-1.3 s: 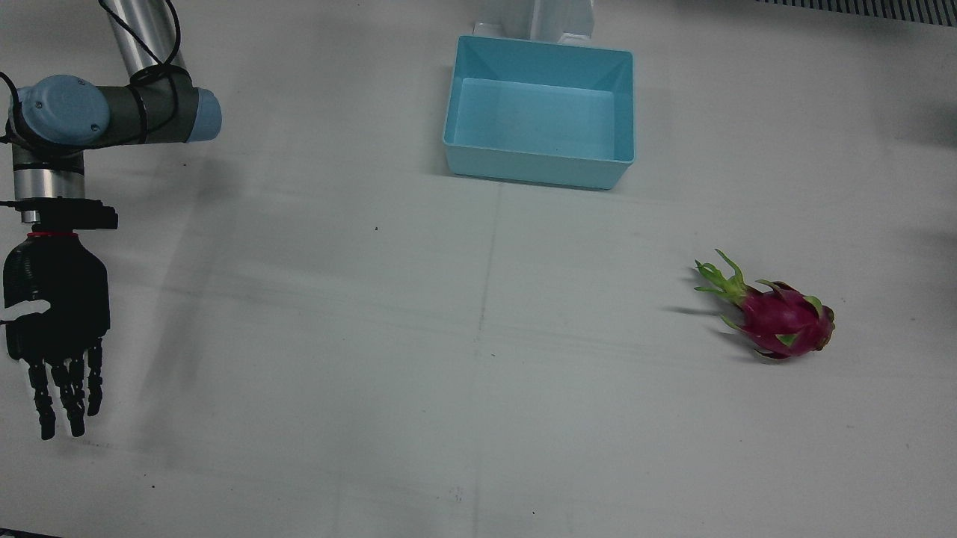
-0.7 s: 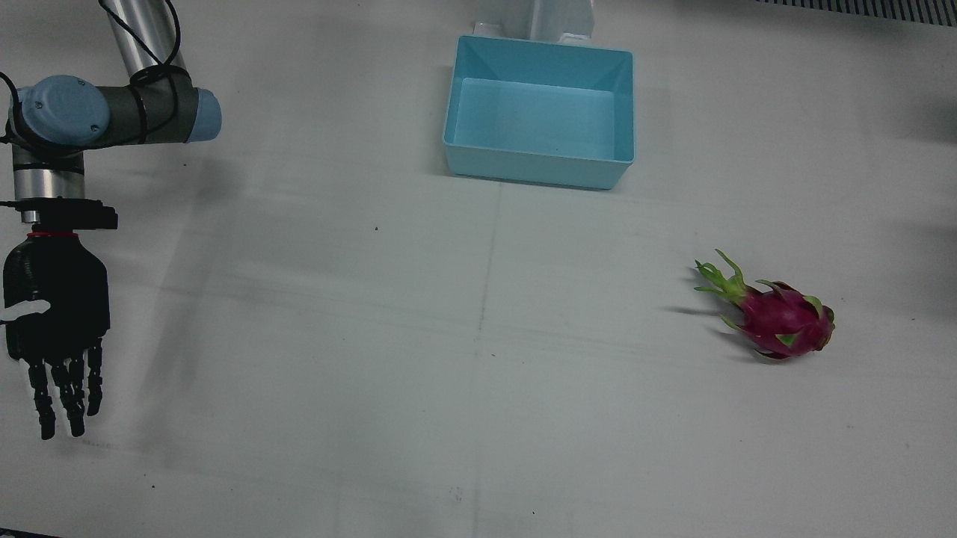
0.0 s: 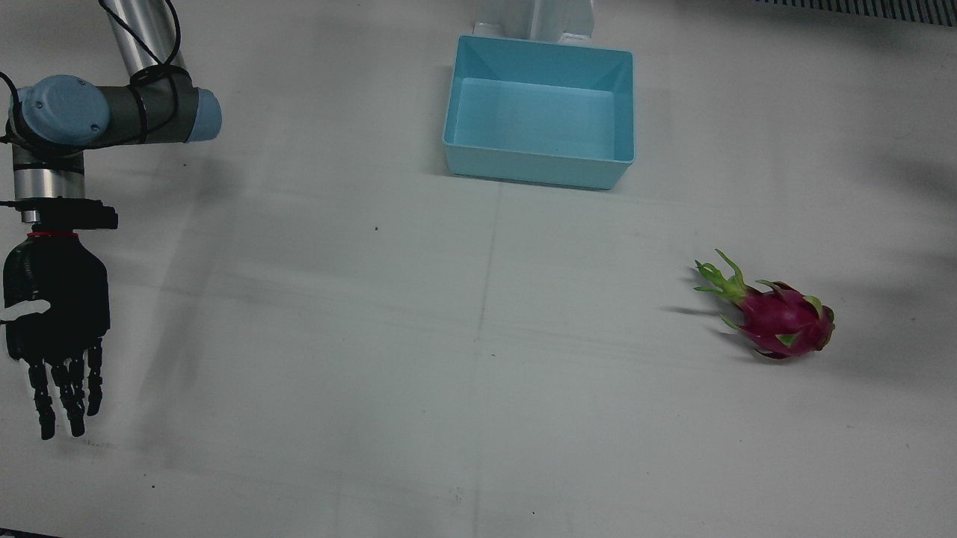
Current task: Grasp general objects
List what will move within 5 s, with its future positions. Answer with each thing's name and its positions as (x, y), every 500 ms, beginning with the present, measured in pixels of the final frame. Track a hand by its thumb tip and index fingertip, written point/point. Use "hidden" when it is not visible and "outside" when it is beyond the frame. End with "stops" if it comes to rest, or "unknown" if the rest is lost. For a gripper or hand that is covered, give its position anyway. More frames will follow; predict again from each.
pink dragon fruit: (775, 314) (775, 314) (775, 314) (775, 314) (761, 308) (745, 301) (739, 285) (764, 240) (789, 196) (767, 148) (723, 97)
right white robot hand: outside (818, 251)/(806, 278) (802, 258)/(785, 295) (782, 267)/(758, 316) (748, 269)/(712, 314) (710, 268)/(662, 307) (692, 256)/(638, 288) (734, 211)/(689, 235) (775, 167)/(739, 181) (761, 119)/(729, 125) (722, 70)/(691, 68)

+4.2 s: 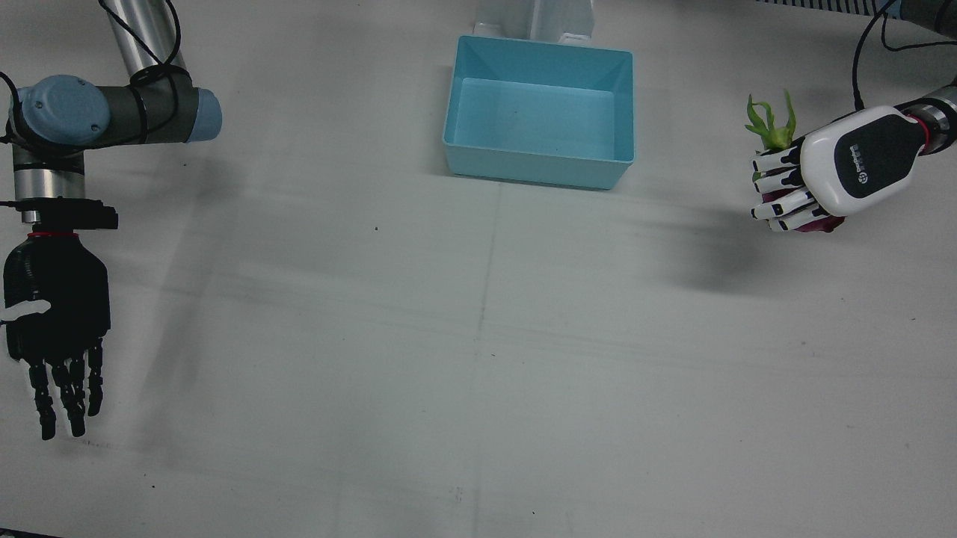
pink dragon fruit: (797, 182) (753, 132) (709, 81) (659, 58) (601, 71) (555, 82) (545, 89) (534, 95) stops
right white robot hand: (788, 152)/(755, 164) (749, 104)/(717, 107) (709, 55)/(678, 49) (666, 22)/(627, 16) (620, 11)/(559, 16) (605, 22)/(535, 36) (685, 96)/(640, 115) (766, 171)/(746, 194) outside outside outside

